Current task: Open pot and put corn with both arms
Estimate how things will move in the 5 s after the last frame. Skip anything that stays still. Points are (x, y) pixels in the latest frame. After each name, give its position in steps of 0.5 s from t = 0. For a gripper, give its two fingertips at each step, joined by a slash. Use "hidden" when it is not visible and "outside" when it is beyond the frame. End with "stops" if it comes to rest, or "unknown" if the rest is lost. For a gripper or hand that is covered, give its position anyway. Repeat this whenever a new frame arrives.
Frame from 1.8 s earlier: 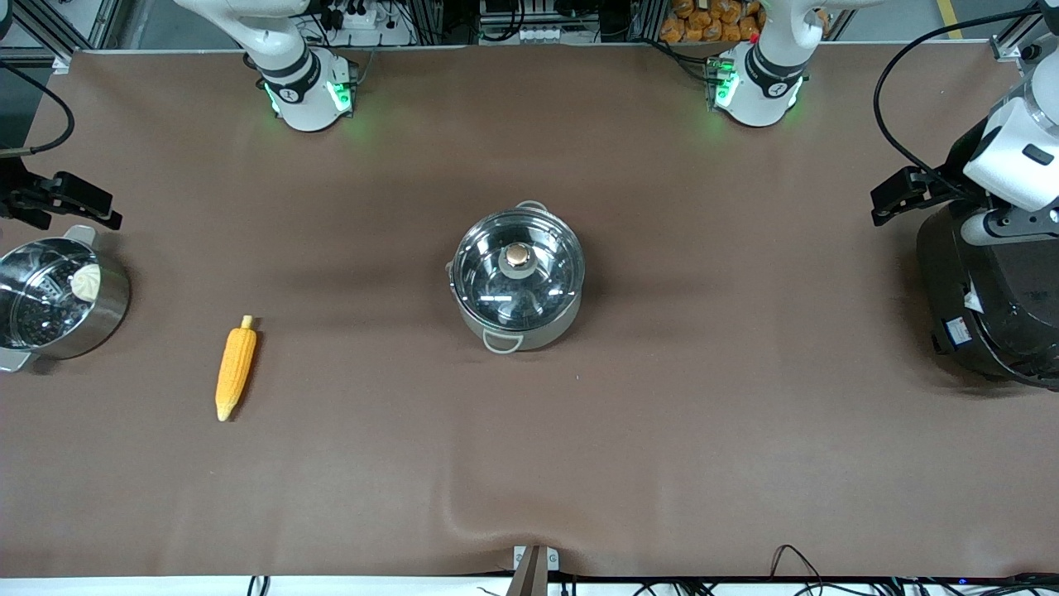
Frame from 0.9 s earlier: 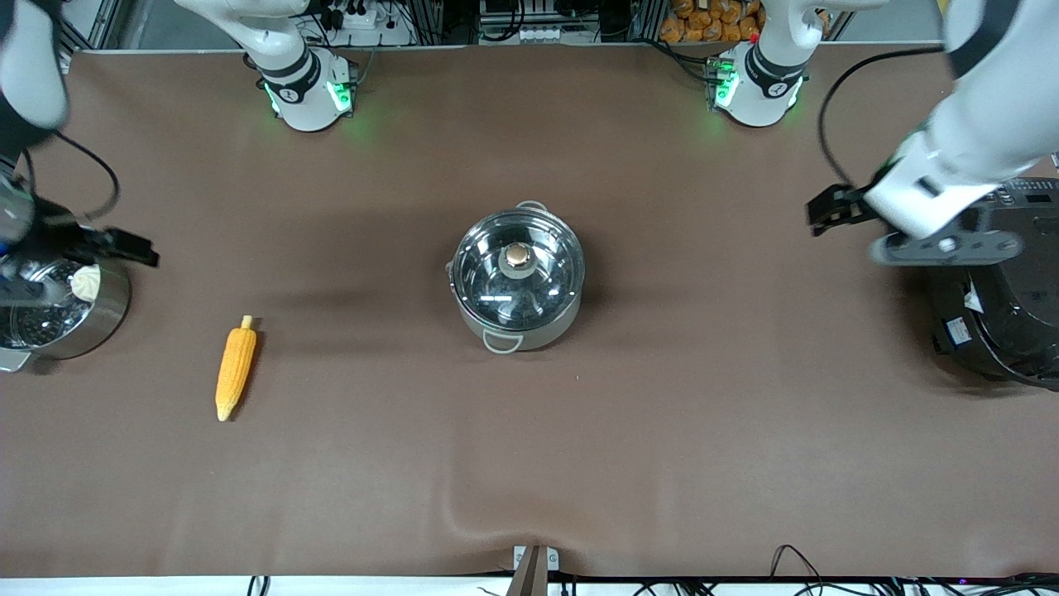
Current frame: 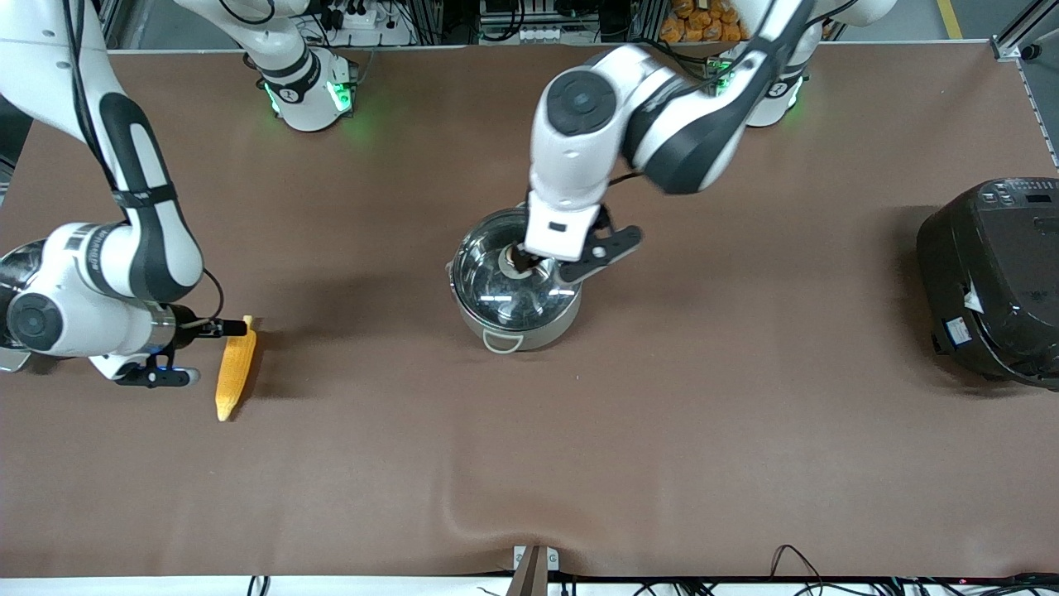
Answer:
yellow corn cob: (235, 368) (235, 368) (235, 368) (232, 370) (230, 380) (294, 361) (354, 340) (427, 315) (497, 290) (513, 278) (518, 278)
glass pot lid with knob: (518, 267) (518, 267) (518, 267) (518, 267) (516, 267) (516, 267) (589, 260) (687, 276) (778, 302) (786, 320) (775, 321)
robot's left gripper: (530, 270)/(577, 244) (503, 277)/(544, 251) (498, 273)/(539, 249) (495, 271)/(532, 250) (502, 269)/(525, 257) (502, 268)/(524, 256) (555, 240)/(582, 227) (696, 275)/(726, 263) (781, 301)/(811, 292) (778, 319)/(805, 312) (773, 319)/(799, 313)
robot's right gripper: (197, 328)/(241, 329) (210, 342)/(252, 343) (212, 355)/(254, 356) (223, 356)/(244, 356) (220, 369)/(239, 364) (280, 352)/(299, 341) (327, 327)/(346, 314) (407, 294)/(427, 284) (474, 279)/(491, 269) (493, 267)/(509, 257) (496, 265)/(513, 254)

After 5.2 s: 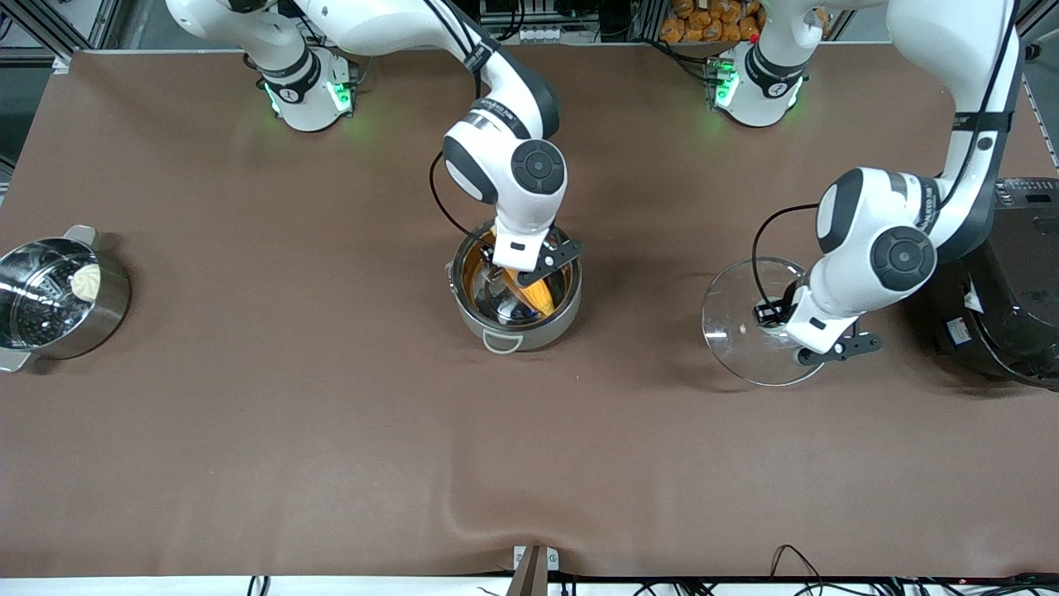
glass pot lid with knob: (768, 321) (757, 320) (745, 316) (742, 321) stops
robot's left gripper: (762, 321)/(788, 315) (753, 320)/(777, 314) (742, 317)/(765, 312) (738, 321)/(761, 316) (736, 322)/(759, 317) (735, 322)/(758, 317) (738, 332)/(783, 323) (783, 323)/(835, 311) (838, 286)/(899, 270) (846, 266)/(910, 251) (848, 259)/(913, 246)
robot's right gripper: (497, 261)/(525, 244) (474, 272)/(515, 251) (379, 307)/(429, 292) (235, 314)/(293, 301) (107, 252)/(173, 247) (70, 224)/(137, 222) (63, 214)/(127, 214) stops

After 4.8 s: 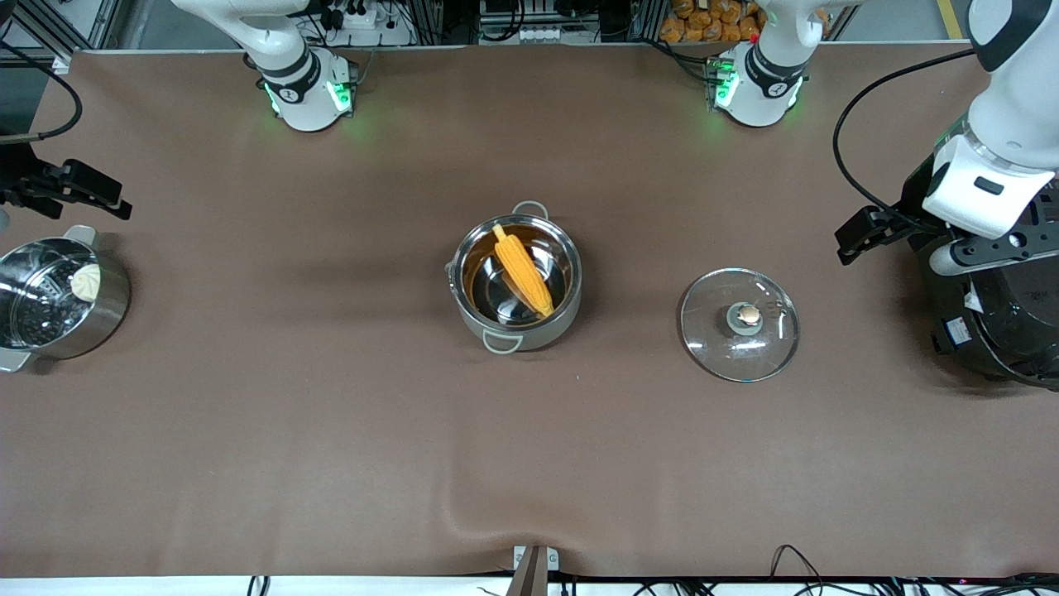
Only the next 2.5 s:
robot's left gripper: (844, 260)/(909, 247) (854, 256)/(920, 245) (866, 250)/(934, 240) (867, 249)/(935, 242) (881, 233)/(953, 228) (899, 228)/(968, 228)

